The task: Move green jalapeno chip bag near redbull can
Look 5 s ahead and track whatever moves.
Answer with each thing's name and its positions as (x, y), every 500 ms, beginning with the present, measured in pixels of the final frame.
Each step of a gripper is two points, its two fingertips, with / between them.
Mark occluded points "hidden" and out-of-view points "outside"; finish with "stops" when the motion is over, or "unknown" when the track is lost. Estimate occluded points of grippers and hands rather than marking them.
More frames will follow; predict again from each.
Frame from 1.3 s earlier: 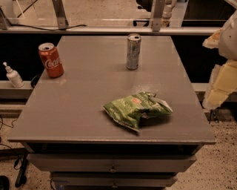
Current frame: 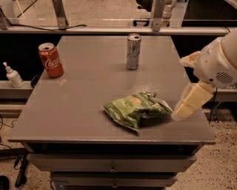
green jalapeno chip bag: (136, 109) (136, 109) (136, 109) (136, 108) (135, 105) (142, 91) (149, 77) (150, 78) (154, 75) (158, 68) (159, 65)
robot gripper with yellow fingers: (180, 62)/(175, 118) (159, 70)/(152, 124) (147, 81)/(140, 132) (145, 89)/(139, 126) (144, 92)/(139, 113) (151, 79)/(146, 99) (158, 66)/(154, 86) (159, 67)/(155, 87) (162, 63)/(160, 81) (165, 57)/(165, 73) (164, 55)/(166, 69)

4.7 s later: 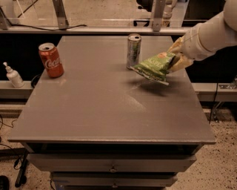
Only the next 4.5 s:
green jalapeno chip bag: (160, 66) (157, 66) (150, 66) (148, 66) stops
robot gripper with yellow fingers: (166, 55)/(167, 71) (162, 55)/(164, 69) (155, 56)/(157, 69) (152, 55)/(154, 70) (151, 54)/(153, 68) (151, 51)/(154, 69) (154, 42)/(160, 73) (158, 34)/(166, 77) (170, 24)/(177, 75) (189, 13)/(191, 68)

